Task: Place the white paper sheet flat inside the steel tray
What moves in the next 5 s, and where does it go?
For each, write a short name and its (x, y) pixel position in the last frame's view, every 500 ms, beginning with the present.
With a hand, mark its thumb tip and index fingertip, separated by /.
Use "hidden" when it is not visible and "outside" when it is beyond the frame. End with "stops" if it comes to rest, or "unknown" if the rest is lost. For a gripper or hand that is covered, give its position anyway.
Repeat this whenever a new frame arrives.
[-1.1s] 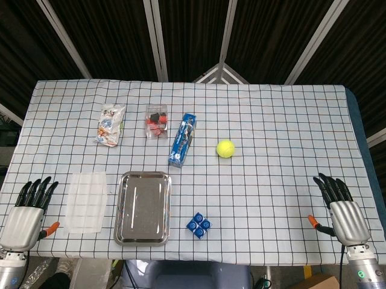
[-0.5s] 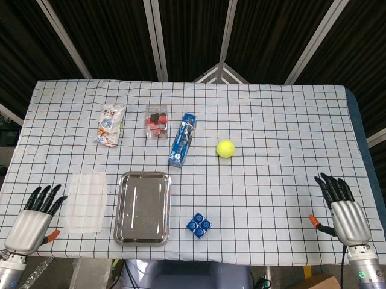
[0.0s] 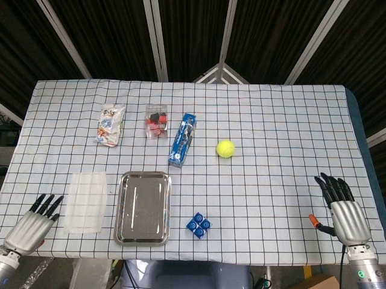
white paper sheet: (86, 202) (86, 202) (86, 202) (87, 201) (89, 195) (96, 192) (129, 201) (138, 213) (136, 207) (138, 207) (141, 208)
left robot hand: (45, 240)/(59, 215) (62, 229)/(72, 212) (69, 224)/(77, 213) (78, 219)/(84, 212) (81, 216)/(86, 211) (86, 204)/(91, 197) (114, 198)/(119, 187) (135, 226)/(143, 216) (129, 232)/(134, 220) (132, 235)/(137, 223) (138, 235)/(144, 223)

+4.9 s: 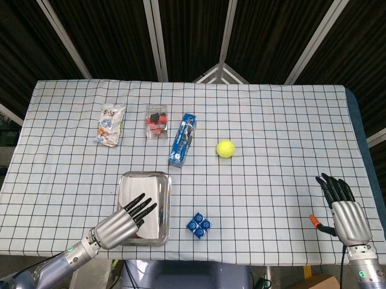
white paper sheet: (140, 207) (145, 210) (143, 211) (144, 208) (148, 208) (147, 208) (147, 208) stops
left robot hand: (136, 234)/(143, 222) (143, 237)/(150, 227) (137, 239)/(144, 229) (133, 235)/(144, 221) (125, 235)/(146, 211) (99, 231)/(118, 200) (101, 226)/(120, 200) (118, 225)/(135, 205) (123, 228)/(141, 208) (122, 229)/(139, 209) (120, 229)/(136, 209)

